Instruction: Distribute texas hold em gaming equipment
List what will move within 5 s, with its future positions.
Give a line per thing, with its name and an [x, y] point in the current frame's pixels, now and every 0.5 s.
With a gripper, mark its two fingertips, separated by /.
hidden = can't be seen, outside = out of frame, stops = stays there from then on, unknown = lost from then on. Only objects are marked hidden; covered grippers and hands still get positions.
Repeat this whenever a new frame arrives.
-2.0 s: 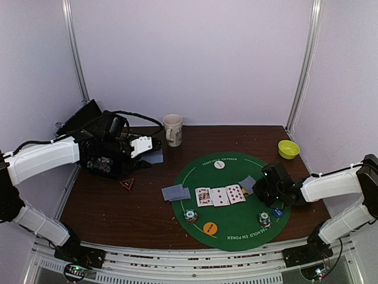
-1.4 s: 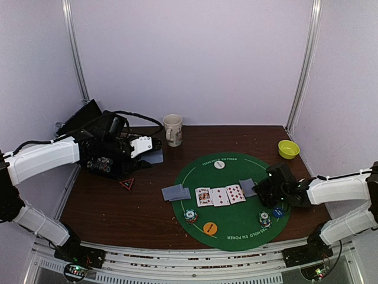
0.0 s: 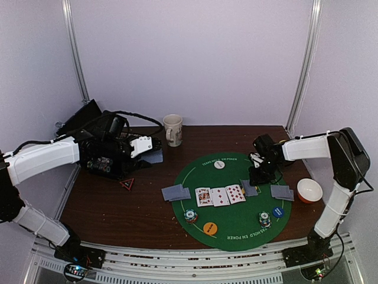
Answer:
blue-backed playing card: [151, 156] [151, 156] [151, 156] [151, 156] [151, 156] [151, 156] [152, 156] [158, 154] [193, 146] [228, 139] [263, 172]
robot's right gripper: [250, 184]/[254, 184] [252, 186]/[252, 186] [252, 186]/[256, 185] [193, 153]/[201, 151] [160, 152]/[169, 151] [153, 152]/[161, 151] [158, 154]/[163, 152] [163, 152]/[163, 152] [177, 140]/[177, 140] [238, 141]/[238, 141] [267, 172]/[267, 172]

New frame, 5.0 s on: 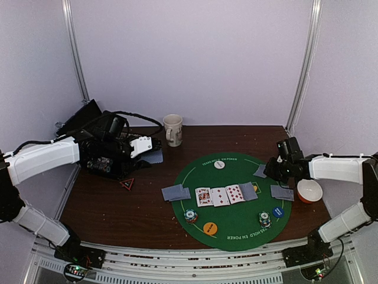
blue-backed playing card: [263, 172] [263, 180] [262, 185] stops
robot's right gripper: [267, 172]/[267, 172] [268, 181]/[268, 181] [267, 189]/[268, 191] [263, 190]/[264, 192] [263, 187]/[266, 192] [272, 167]/[278, 172] [268, 176]/[275, 177] [269, 183]/[276, 183] [272, 186]/[279, 186] [272, 177]/[280, 177] [257, 133]/[263, 134]

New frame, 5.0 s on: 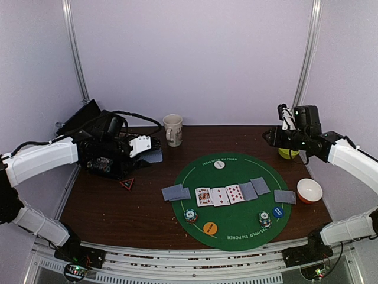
deck of blue-backed cards: [151, 156] [151, 156] [151, 156] [152, 157] [154, 158] [150, 178] [140, 206] [135, 216] stops
robot's left gripper: [148, 152]/[150, 165] [149, 152]/[151, 165] [149, 153]/[151, 166] [150, 154]/[151, 167] [149, 151]/[151, 170] [147, 131]/[152, 159] [142, 117]/[152, 145] [141, 116]/[151, 143] [141, 118]/[151, 144] [136, 113]/[149, 138] [91, 135]/[113, 139]
robot's right gripper: [262, 135]/[269, 137] [188, 134]/[194, 135] [156, 150]/[163, 149] [155, 156]/[156, 155] [155, 157]/[156, 157] [164, 164]/[165, 164] [140, 209]/[141, 208] [139, 212]/[141, 211] [141, 210]/[145, 207] [145, 182]/[153, 176] [250, 129]/[269, 130]

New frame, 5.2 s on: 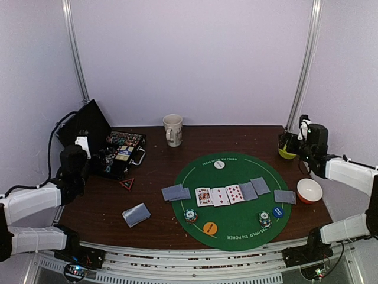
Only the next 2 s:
robot's left gripper: [81, 152]/[103, 151] [74, 164]/[96, 163] [80, 161]/[101, 162] [82, 154]/[103, 155] unknown
robot's right gripper: [278, 135]/[297, 140] [289, 158]/[307, 163] [283, 156]/[301, 158] [283, 156]/[301, 158] unknown

